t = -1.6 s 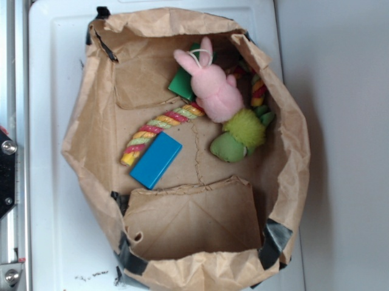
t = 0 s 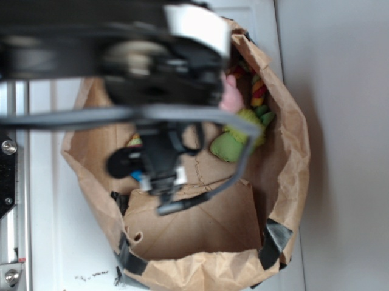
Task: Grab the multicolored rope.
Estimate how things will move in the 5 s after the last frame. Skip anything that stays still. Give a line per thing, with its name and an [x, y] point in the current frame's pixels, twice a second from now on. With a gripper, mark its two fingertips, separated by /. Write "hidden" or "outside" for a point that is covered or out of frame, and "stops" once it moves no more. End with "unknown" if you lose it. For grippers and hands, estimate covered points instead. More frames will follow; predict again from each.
black robot gripper: [164, 179]/[161, 91] [173, 175]/[164, 86] [170, 169]/[156, 85] [169, 164]/[152, 83] [172, 163]/[156, 82] [177, 164]/[160, 82] [194, 155]/[171, 76] [198, 150]/[174, 76] [208, 150]/[181, 79] [208, 143]/[181, 78] [205, 138]/[182, 85]

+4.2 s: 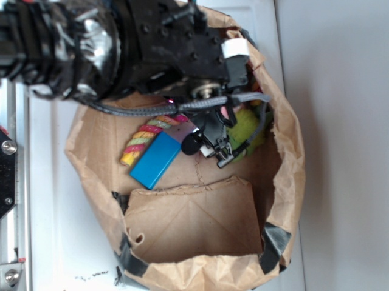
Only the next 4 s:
multicolored rope: [192, 112] [192, 112] [192, 113] [192, 117] [188, 119] [178, 116] [164, 109] [156, 108] hidden
blue block: [156, 161] [156, 161] [156, 161] [157, 161] [153, 162] [145, 161] stops
pink plush bunny: [214, 87] hidden hidden hidden hidden [220, 85] [217, 85] [218, 83] [222, 81]
black robot gripper: [208, 147]/[181, 78] [208, 141]/[181, 79] [202, 137]/[182, 91] [200, 133]/[187, 103] [194, 129]/[185, 109] [181, 124]/[173, 104] [167, 113]/[159, 92] [163, 111]/[156, 89] [166, 127]/[162, 103]

